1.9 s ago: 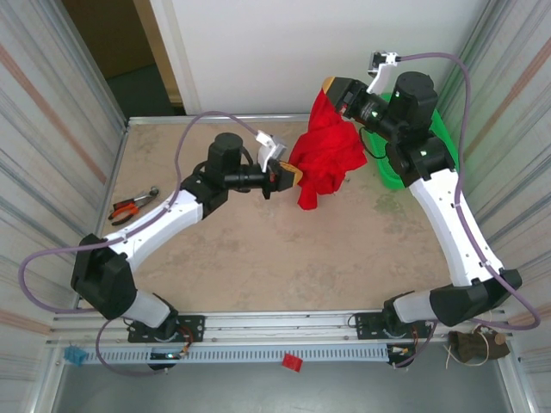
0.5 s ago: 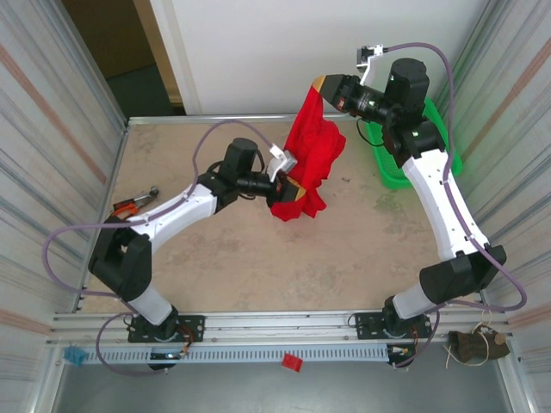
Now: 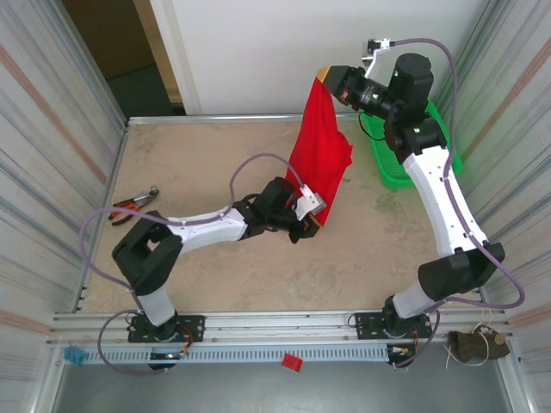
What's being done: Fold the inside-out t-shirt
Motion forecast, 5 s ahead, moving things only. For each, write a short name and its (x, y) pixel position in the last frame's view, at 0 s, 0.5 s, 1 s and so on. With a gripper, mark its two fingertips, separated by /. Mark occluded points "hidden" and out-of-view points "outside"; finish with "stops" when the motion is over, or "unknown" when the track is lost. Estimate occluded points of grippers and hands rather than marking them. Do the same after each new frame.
red t-shirt: (319, 156) (319, 146) (311, 166) (280, 136) (282, 141) (288, 156) (275, 169) (291, 208) (287, 193) (272, 182) (273, 186)
robot's left gripper: (320, 228)/(321, 229) (287, 179)/(301, 197) (302, 142)/(314, 156) (277, 98)/(278, 98) (279, 111)/(280, 111) (276, 122)/(276, 123) (274, 137)/(275, 138) (292, 176)/(292, 178) (278, 158)/(279, 159) (263, 155)/(264, 156) (267, 153)/(268, 154)
robot's right gripper: (321, 72)/(321, 72) (329, 78)/(329, 78) (314, 107)/(314, 107) (320, 105)/(325, 108) (290, 167)/(306, 173) (330, 178)/(336, 185) (337, 132)/(352, 143) (299, 152)/(314, 162) (301, 177)/(301, 177) (320, 133)/(327, 138) (293, 163)/(301, 165)

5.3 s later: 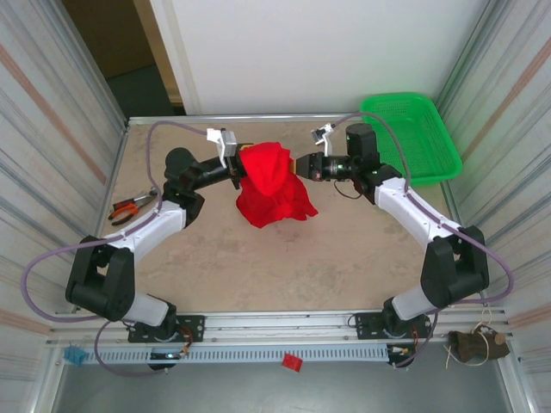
red t-shirt: (273, 185) (312, 164) (308, 171) (319, 181) (314, 180) (312, 180) (311, 181) (274, 189) (279, 191) (283, 179) (303, 188)
robot's left gripper: (268, 153)/(268, 154) (267, 162)/(273, 178) (242, 126)/(260, 139) (322, 188)/(330, 209) (263, 155)/(282, 170) (270, 167)/(287, 182) (276, 169)/(276, 170) (263, 140)/(263, 140) (268, 135)/(268, 135) (252, 135)/(253, 135) (254, 162)/(263, 167)
robot's right gripper: (289, 167)/(289, 167) (321, 119)/(321, 119) (315, 114)/(315, 114) (315, 111)/(315, 111) (322, 108)/(322, 108) (322, 108)/(322, 108) (336, 113)/(336, 113) (332, 152)/(346, 157) (274, 177)/(296, 170) (308, 143)/(308, 143) (309, 141)/(309, 141)

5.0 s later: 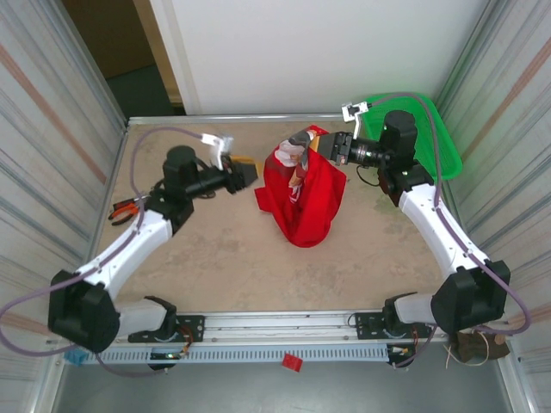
red t-shirt: (303, 188) (305, 188) (293, 180) (281, 172) (287, 167) (283, 167) (276, 179) (287, 188) (303, 191) stops
robot's left gripper: (253, 161)/(262, 166) (285, 186)/(294, 194) (289, 160)/(289, 160) (278, 117)/(279, 117) (278, 118)/(278, 118) (277, 119)/(277, 119) (272, 121)/(272, 121) (262, 123)/(264, 121) (275, 168)/(284, 174) (298, 171)/(307, 181) (308, 156)/(308, 156)
robot's right gripper: (309, 140)/(309, 140) (309, 141)/(309, 141) (328, 130)/(333, 131) (301, 157)/(312, 154) (276, 160)/(290, 159) (281, 145)/(298, 145) (287, 144)/(287, 144) (304, 140)/(304, 140) (309, 126)/(309, 126) stops

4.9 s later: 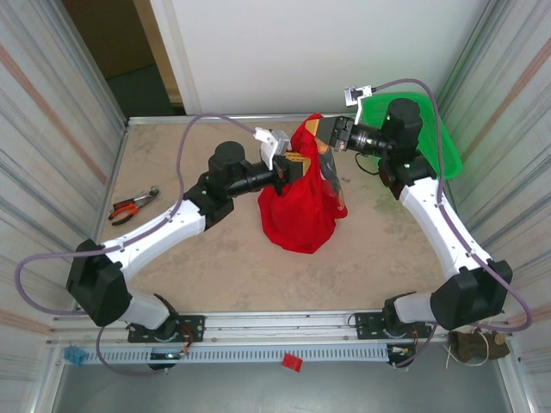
red t-shirt: (303, 192) (294, 184) (291, 185) (290, 174) (297, 174) (299, 181) (299, 183) (300, 175) (292, 178) (281, 184) (280, 194)
robot's left gripper: (309, 161)/(309, 161) (289, 104)/(289, 104) (291, 105)/(291, 105) (287, 96)/(287, 96) (252, 70)/(263, 72) (252, 151)/(266, 157) (280, 160)/(290, 169) (274, 120)/(274, 120) (276, 116)/(276, 116) (279, 115)/(279, 115) (252, 113)/(256, 113)
robot's right gripper: (309, 123)/(309, 123) (322, 111)/(329, 117) (280, 143)/(296, 139) (288, 136)/(289, 136) (315, 112)/(315, 112) (314, 119)/(314, 119) (314, 124)/(314, 124) (342, 132)/(342, 132) (323, 133)/(337, 129) (275, 160)/(293, 156) (295, 157)/(295, 157)

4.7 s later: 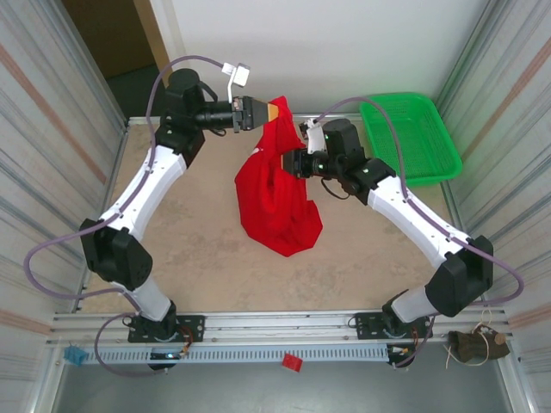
red t-shirt: (277, 186) (282, 199) (282, 200) (276, 199) (270, 198) (271, 198) (279, 197) (281, 198) (281, 197) (280, 198) (279, 201)
robot's left gripper: (280, 112)/(280, 112) (251, 158)/(259, 157) (261, 176)/(274, 181) (260, 154)/(260, 154) (266, 152)/(266, 152) (270, 152)/(270, 152) (250, 149)/(252, 148) (262, 170)/(273, 175) (276, 178)/(277, 178) (259, 162)/(263, 163) (261, 163)/(275, 172)
robot's right gripper: (282, 159)/(286, 158) (295, 158)/(295, 158) (291, 162)/(292, 162) (307, 165)/(314, 168) (281, 173)/(300, 171) (280, 164)/(281, 164) (299, 159)/(299, 159) (298, 162)/(298, 162) (296, 162)/(296, 162) (303, 160)/(303, 160) (293, 166)/(293, 166)

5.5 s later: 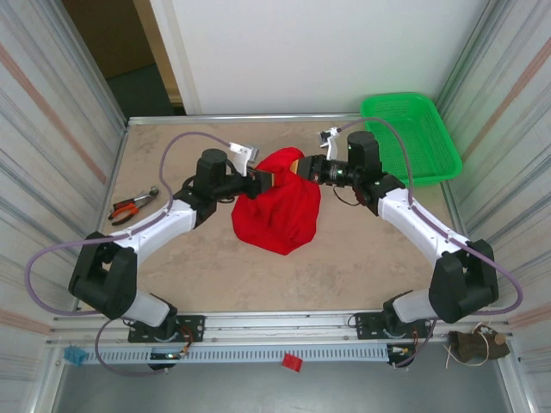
red t-shirt: (278, 203) (277, 198) (272, 199) (273, 197) (279, 195) (277, 196) (277, 199) (272, 198) (266, 198) (261, 198) (260, 201)
robot's left gripper: (271, 175)/(275, 176) (272, 156)/(272, 156) (272, 161)/(273, 161) (263, 157)/(263, 157) (238, 154)/(246, 156) (264, 164)/(279, 171) (261, 162)/(277, 165) (255, 149)/(255, 149) (255, 143)/(255, 143) (256, 143)/(256, 143) (246, 139)/(246, 139)
robot's right gripper: (292, 166)/(292, 166) (295, 177)/(311, 180) (275, 167)/(289, 166) (284, 160)/(284, 160) (291, 155)/(291, 155) (287, 157)/(287, 157) (286, 162)/(286, 162) (297, 159)/(297, 159) (289, 154)/(300, 155) (269, 158)/(273, 157) (283, 146)/(283, 146)

